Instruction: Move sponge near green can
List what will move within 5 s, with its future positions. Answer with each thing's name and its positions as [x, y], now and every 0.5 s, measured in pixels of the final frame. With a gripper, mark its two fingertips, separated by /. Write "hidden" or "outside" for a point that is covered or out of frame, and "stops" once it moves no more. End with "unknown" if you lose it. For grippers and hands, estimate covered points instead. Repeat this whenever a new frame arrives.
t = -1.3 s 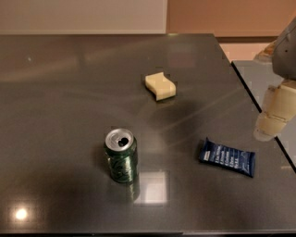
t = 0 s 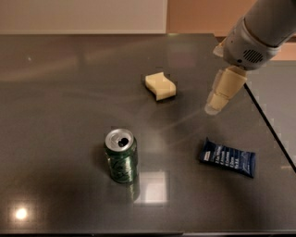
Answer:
yellow sponge: [160, 86] [160, 86] [160, 86] [160, 86] [160, 86] [160, 86] [159, 87] [159, 90] [162, 96] [165, 104] [165, 115]
robot gripper: [210, 112]/[215, 52] [190, 103]/[198, 49] [176, 101]/[187, 50] [167, 102]/[178, 54] [158, 104]/[170, 57] [157, 106]/[168, 61] [157, 102]/[163, 75] [160, 100]/[163, 82] [164, 105]/[164, 89] [169, 114]/[167, 95] [171, 126]/[167, 105]

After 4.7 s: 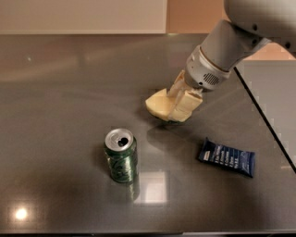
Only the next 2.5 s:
yellow sponge: [166, 107] [164, 118] [162, 130] [157, 132] [155, 138] [155, 143]
robot gripper: [171, 118]/[168, 98] [171, 130]/[166, 109] [170, 142]/[164, 119] [165, 144]/[159, 121] [167, 156]/[157, 113] [171, 166]/[158, 104]

